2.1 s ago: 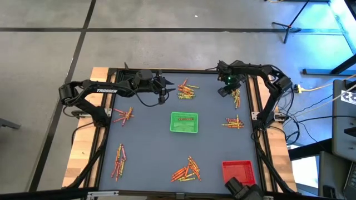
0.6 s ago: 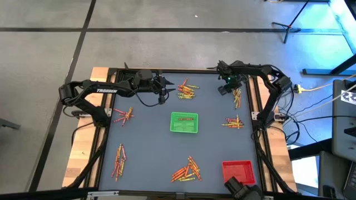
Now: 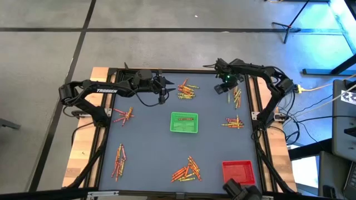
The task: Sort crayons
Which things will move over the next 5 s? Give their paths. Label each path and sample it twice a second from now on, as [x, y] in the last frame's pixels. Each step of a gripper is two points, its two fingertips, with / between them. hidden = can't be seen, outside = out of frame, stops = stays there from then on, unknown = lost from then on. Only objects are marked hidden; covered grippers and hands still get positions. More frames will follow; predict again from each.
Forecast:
yellow crayon: [229, 97] [217, 96] [208, 84] [202, 83] [200, 85] [198, 87] [192, 91] [186, 96] [184, 96] [183, 95] [183, 93]
red-orange crayon: [239, 102] [239, 102] [239, 102] [239, 102] [238, 101] [232, 100] [231, 100] stops
yellow crayon: [237, 103] [237, 103] [237, 103] [237, 103] [236, 103] [230, 101] [228, 101] stops
yellow crayon: [238, 97] [238, 97] [238, 97] [238, 97] [236, 96] [230, 93] hidden hidden hidden hidden hidden
robot's left gripper: [175, 84]/[176, 89] [175, 84]/[176, 88] [175, 84]/[176, 88] [175, 84]/[176, 88] [176, 85]/[176, 89] [177, 87]/[177, 91] [181, 90]/[180, 94] [185, 91]/[185, 95] [186, 93]/[186, 98] [187, 97]/[187, 97] [185, 93]/[185, 93]
robot's right gripper: [226, 92]/[230, 89] [218, 96]/[222, 94] [211, 97]/[215, 94] [205, 95]/[208, 92] [206, 96]/[209, 94] [206, 95]/[207, 94] [197, 94]/[197, 93] [190, 94]/[190, 94] [185, 96]/[185, 96] stops

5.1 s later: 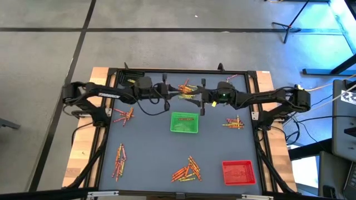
robot's left gripper: [182, 90]/[182, 91] [157, 73]/[158, 74] [139, 73]/[139, 74] [135, 75]/[136, 76] [139, 72]/[142, 75] [165, 70]/[167, 74] [177, 79]/[177, 83] stops
robot's right gripper: [186, 100]/[186, 94] [189, 95]/[191, 87] [192, 95]/[194, 87] [192, 96]/[194, 88] [193, 94]/[195, 87] [203, 87]/[208, 80] [216, 77]/[222, 73] [219, 84]/[225, 82] [216, 88]/[221, 87] [217, 88]/[222, 87] [220, 87]/[220, 87]

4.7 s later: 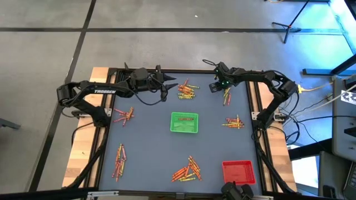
red crayon: [225, 88] [217, 86] [210, 83] [191, 89] [183, 95] [181, 99] [181, 99] [180, 99] [183, 100] [198, 110] [218, 133]
robot's left gripper: [177, 79]/[178, 83] [177, 79]/[178, 83] [178, 81]/[179, 85] [180, 85]/[180, 90] [181, 94]/[181, 99] [182, 97]/[181, 101] [182, 100]/[182, 100] [182, 100]/[182, 100] [182, 100]/[182, 101] [173, 92]/[172, 97] [173, 92]/[173, 96]
robot's right gripper: [218, 88]/[221, 87] [220, 87]/[220, 86] [211, 86]/[211, 86] [191, 93]/[191, 92] [184, 101]/[184, 101] [183, 101]/[183, 100] [183, 101]/[183, 100] [182, 104]/[183, 97] [182, 100]/[182, 99] [202, 110]/[202, 109] [224, 137]/[224, 136]

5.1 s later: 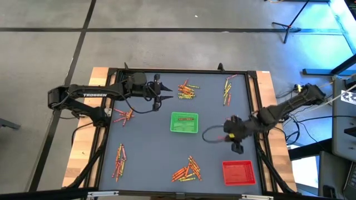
red crayon: [222, 138] [234, 162] [232, 169] [232, 176] stops
robot's left gripper: [173, 91]/[173, 96] [174, 92]/[174, 97] [175, 98]/[175, 103] [175, 98]/[174, 103] [174, 99]/[174, 104] [174, 98]/[174, 103] stops
robot's right gripper: [226, 142]/[226, 142] [236, 167]/[237, 166] [237, 173]/[238, 171] [228, 161]/[230, 155] [228, 120]/[231, 116] [227, 104]/[231, 102] [229, 99]/[233, 97] [228, 98]/[232, 97] stops

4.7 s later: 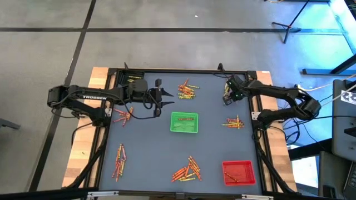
red-orange crayon: hidden hidden [230, 121] [234, 148] [234, 172] [231, 174] stops
robot's right gripper: [233, 97]/[233, 97] [230, 103]/[230, 103] [232, 129]/[232, 128] [235, 152]/[235, 151] [235, 173]/[236, 173] [234, 173]/[236, 169] [224, 131]/[228, 127] [225, 107]/[229, 104] [225, 98]/[229, 96] [223, 100]/[228, 99] [225, 101]/[226, 101]

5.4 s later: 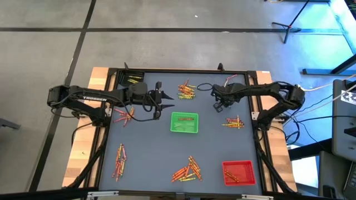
yellow crayon: hidden hidden [189, 99] [185, 101] [184, 101] [170, 91] hidden hidden hidden hidden [133, 79]
robot's left gripper: [175, 100]/[174, 105] [179, 100]/[179, 105] [185, 100]/[184, 104] [185, 99]/[185, 103] [185, 101]/[185, 101] [170, 87]/[170, 88] [142, 72]/[142, 72] [136, 76]/[136, 76] [140, 73]/[142, 76] [171, 80]/[171, 84] [176, 92]/[177, 97]
robot's right gripper: [225, 103]/[226, 103] [208, 98]/[208, 98] [189, 101]/[189, 101] [185, 103]/[185, 102] [184, 102]/[184, 101] [195, 107]/[196, 101] [199, 110]/[200, 104] [199, 110]/[200, 104] [203, 110]/[204, 104] [218, 98]/[221, 93] [223, 95]/[226, 91]

